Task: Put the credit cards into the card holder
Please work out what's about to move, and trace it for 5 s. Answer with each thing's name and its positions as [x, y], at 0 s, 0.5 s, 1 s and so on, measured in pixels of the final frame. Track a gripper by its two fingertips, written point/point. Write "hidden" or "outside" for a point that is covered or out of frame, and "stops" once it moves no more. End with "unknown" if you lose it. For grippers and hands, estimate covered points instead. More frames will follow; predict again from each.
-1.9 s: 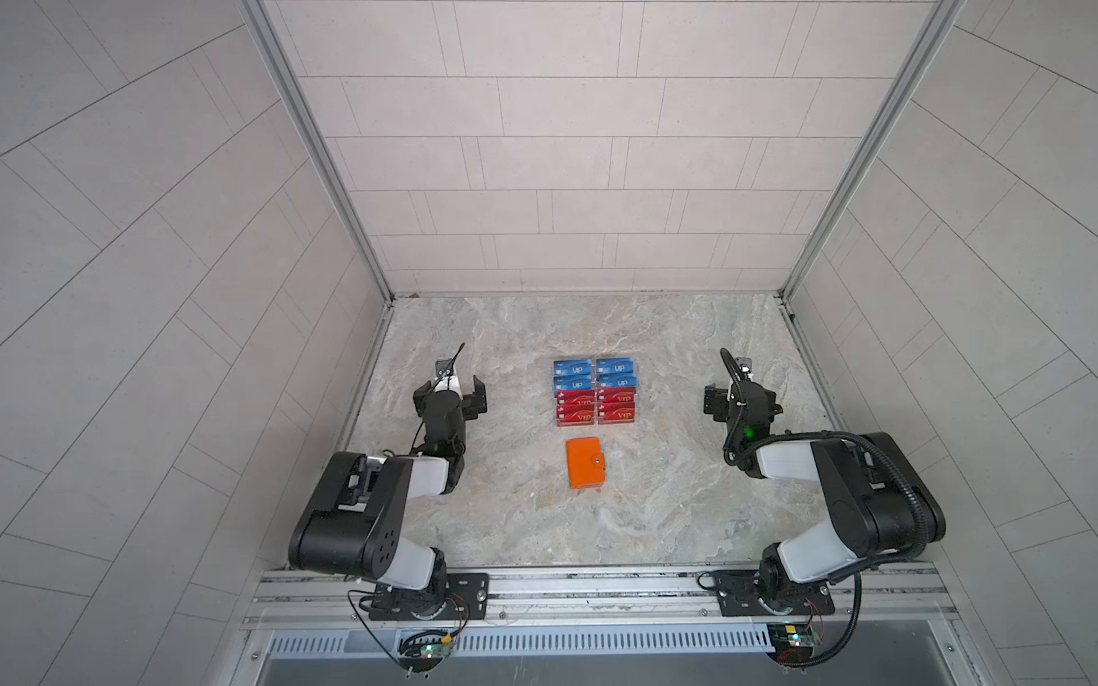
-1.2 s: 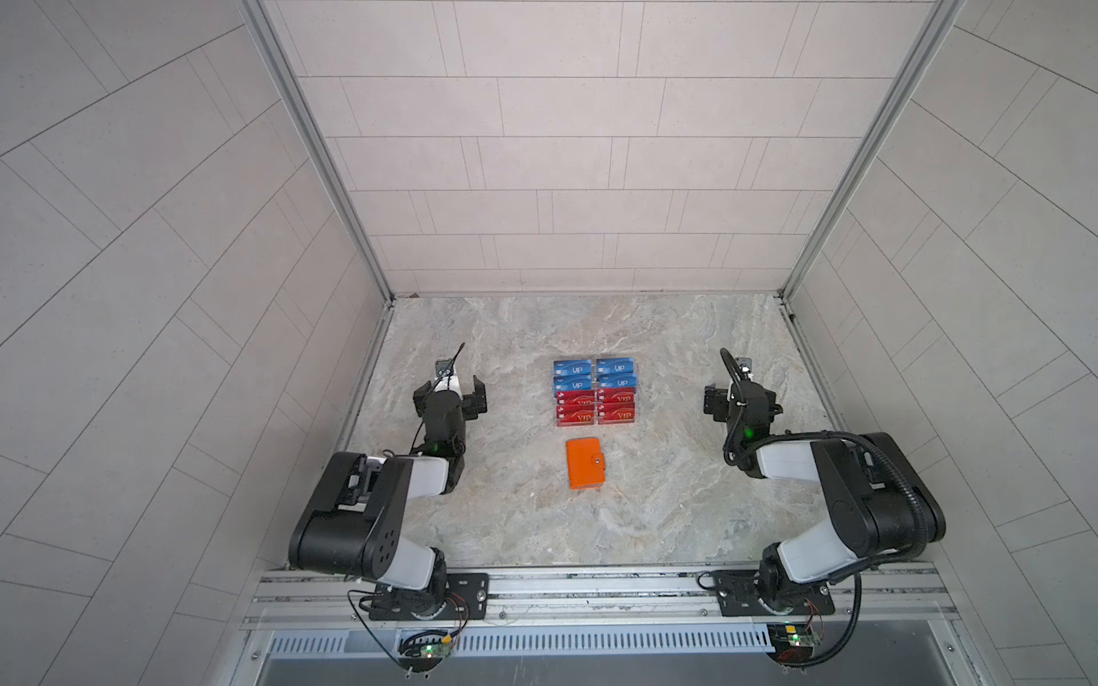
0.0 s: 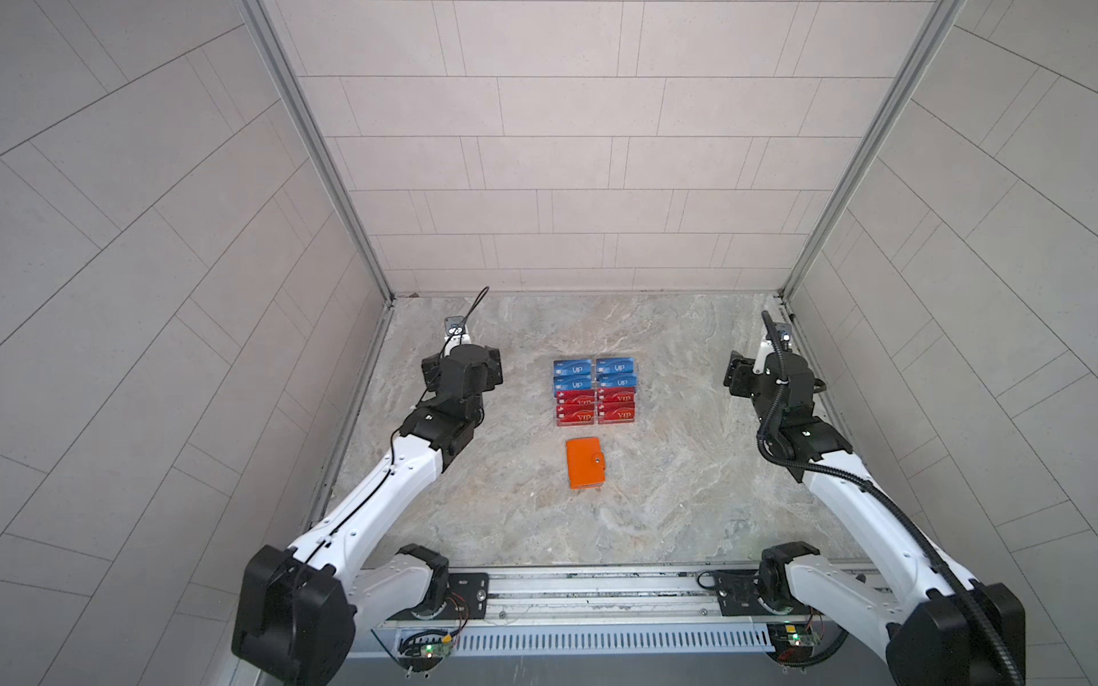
left gripper: [443, 386]/[492, 386] [520, 427]/[528, 439] [542, 441]/[546, 454] [557, 448]/[557, 460] [569, 450]/[568, 461] [581, 452]/[578, 461] [585, 454]/[583, 460] [587, 450]/[585, 456] stops
right gripper: [734, 393]/[784, 396] [638, 434]/[648, 449] [587, 446]/[595, 463] [587, 449]/[596, 467] [591, 452]/[598, 469] [594, 454]/[601, 470] stops

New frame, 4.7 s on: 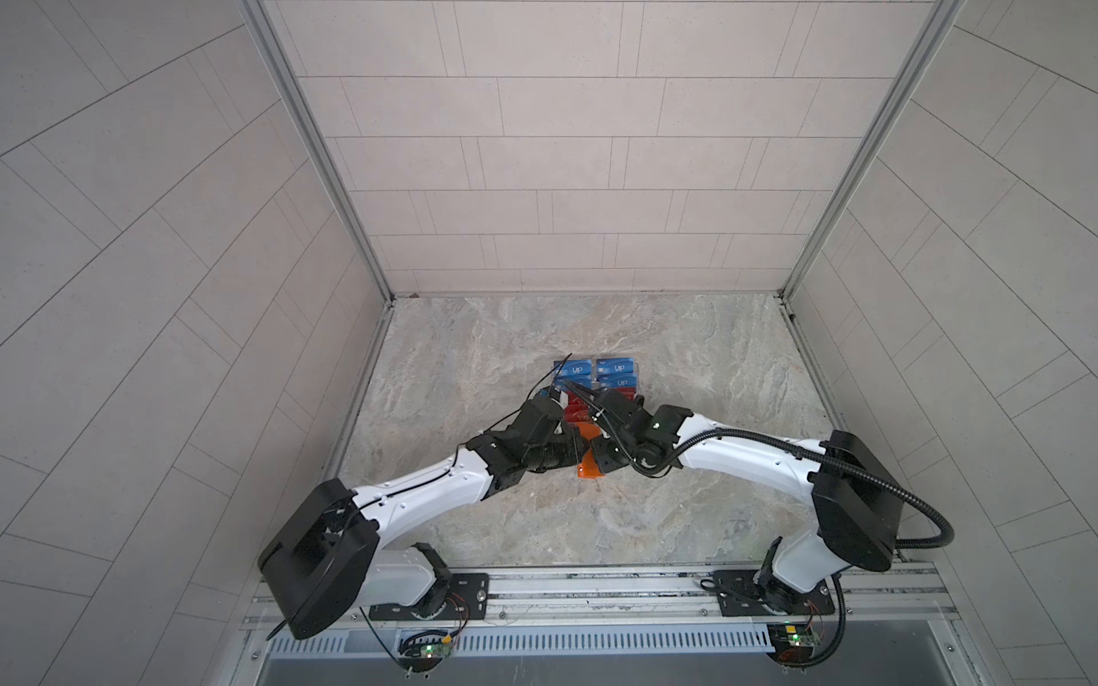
orange card holder: [592, 451] [593, 451] [595, 451] [599, 448] [606, 442] stops
left gripper: [587, 446]/[585, 451] [589, 445]/[588, 450] [592, 445]/[590, 448] [596, 441]/[595, 445] [602, 435]/[601, 439] stops
right gripper: [595, 454]/[602, 470] [603, 451]/[609, 463] [611, 447]/[615, 455] [619, 442]/[622, 449] [627, 438]/[628, 446] stops

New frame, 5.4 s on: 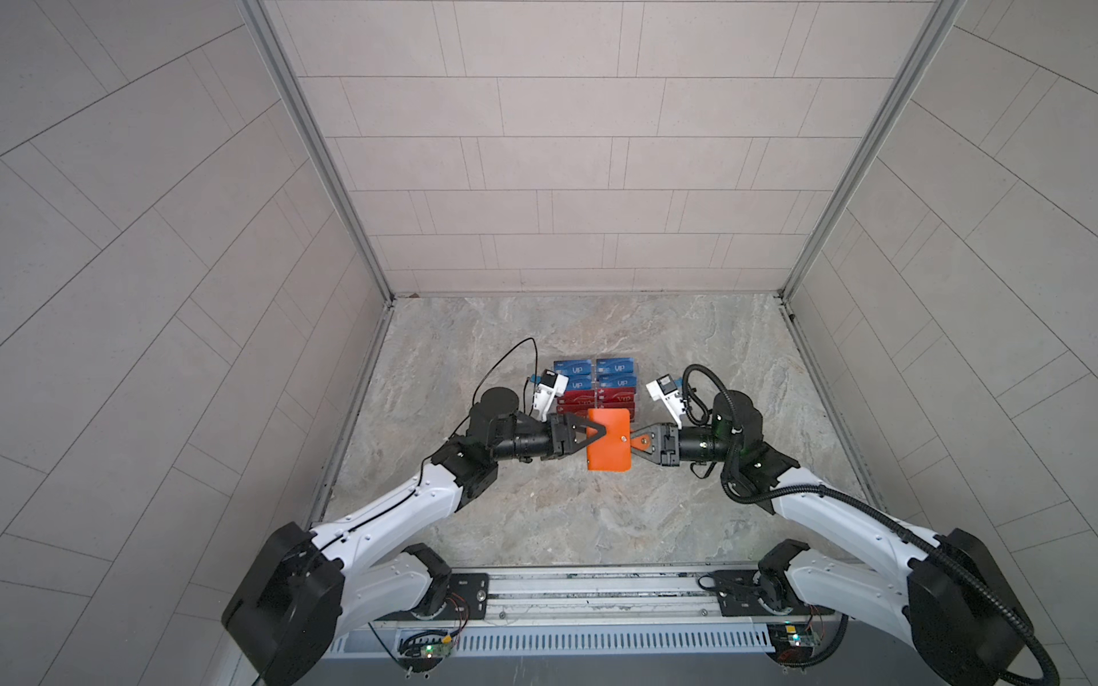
left gripper: [607, 427]/[602, 437] [597, 412]/[590, 429] [618, 420]/[604, 430] [626, 421]/[609, 428] [621, 419]/[608, 426] [614, 421]/[604, 427] [606, 422]/[599, 429] [597, 425]/[592, 432] [588, 436]/[583, 441] [571, 442]/[566, 446] [572, 451]/[567, 457]
right gripper: [630, 439]/[630, 446] [624, 430]/[624, 439] [619, 427]/[619, 434] [618, 429]/[618, 436] [617, 431]/[617, 437] [611, 431]/[612, 437] [606, 432]/[608, 437] stops

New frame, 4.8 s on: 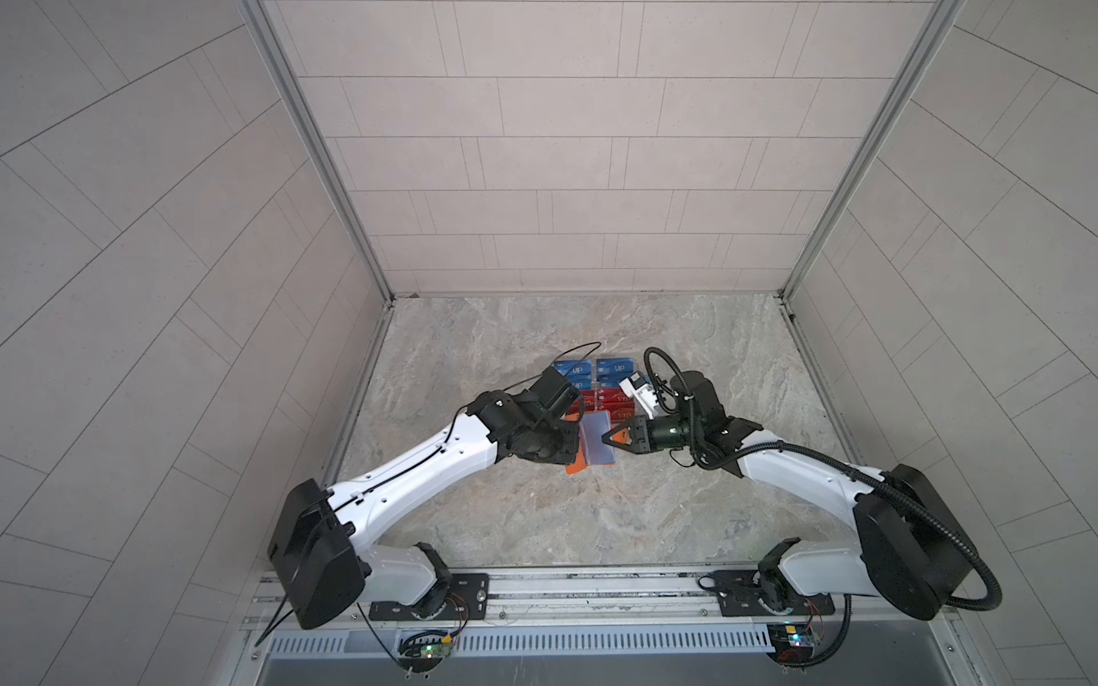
orange card holder: [588, 441] [587, 450] [588, 466] [588, 476] [584, 478] [580, 477] [578, 477] [572, 476] stops
left gripper: [573, 449]/[568, 454] [569, 456]/[565, 461] [575, 468]/[570, 473] [576, 474]/[571, 480] [568, 476]/[563, 481] [564, 475]/[559, 480] [560, 469]/[555, 475] [556, 465]/[550, 473] [552, 466]/[546, 476] [549, 474]/[546, 481] [554, 480]/[551, 487]
right gripper: [602, 436]/[604, 441] [603, 443]/[605, 448] [612, 447]/[615, 453] [602, 467]/[606, 473] [595, 476]/[599, 481] [592, 474]/[596, 479] [575, 473]/[579, 478] [561, 475]/[566, 480] [559, 480]/[564, 485] [572, 485]/[577, 490] [587, 481]/[592, 487]

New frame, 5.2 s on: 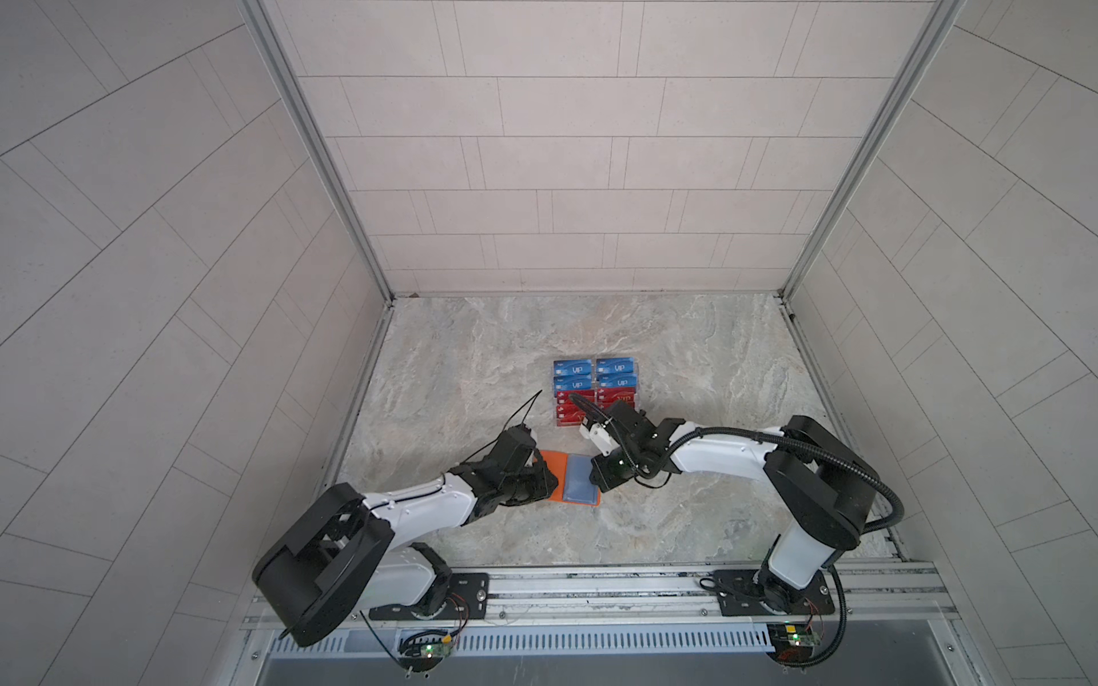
left gripper: [556, 482]/[552, 489] [558, 487]/[553, 493] [559, 490]/[554, 495] [557, 485]/[551, 490] [556, 481]/[551, 486] [559, 477]/[553, 483] [568, 472]/[562, 479] [577, 468]/[570, 477] stops

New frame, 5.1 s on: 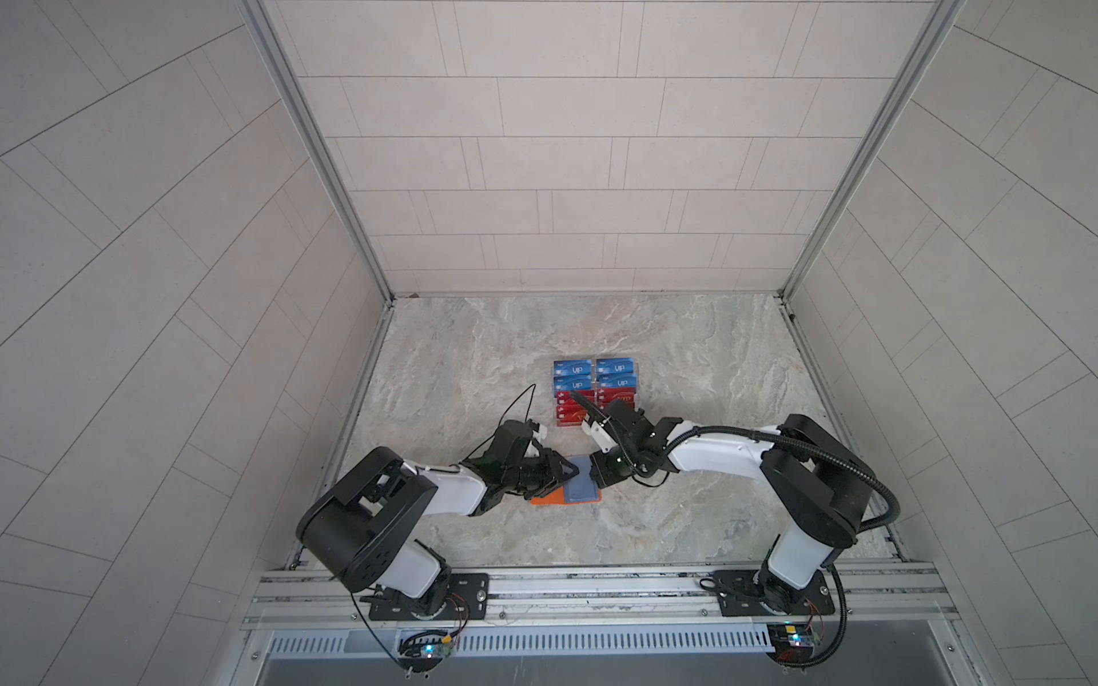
left gripper: [578, 468]/[568, 480] [580, 468]/[570, 480] [575, 475]/[570, 482] [575, 477]/[570, 483] [575, 480]/[571, 483] [571, 473]/[566, 480] [559, 466]/[552, 475] [546, 468]/[539, 478] [553, 482]/[548, 489] stops
right gripper: [592, 477]/[597, 484] [592, 477]/[597, 484] [592, 477]/[597, 484] [591, 478]/[596, 484] [590, 478]/[595, 485] [587, 481]/[592, 487] [576, 483]/[581, 488] [555, 481]/[560, 486] [559, 475]/[564, 480] [564, 458]/[570, 463] [564, 434]/[570, 439]

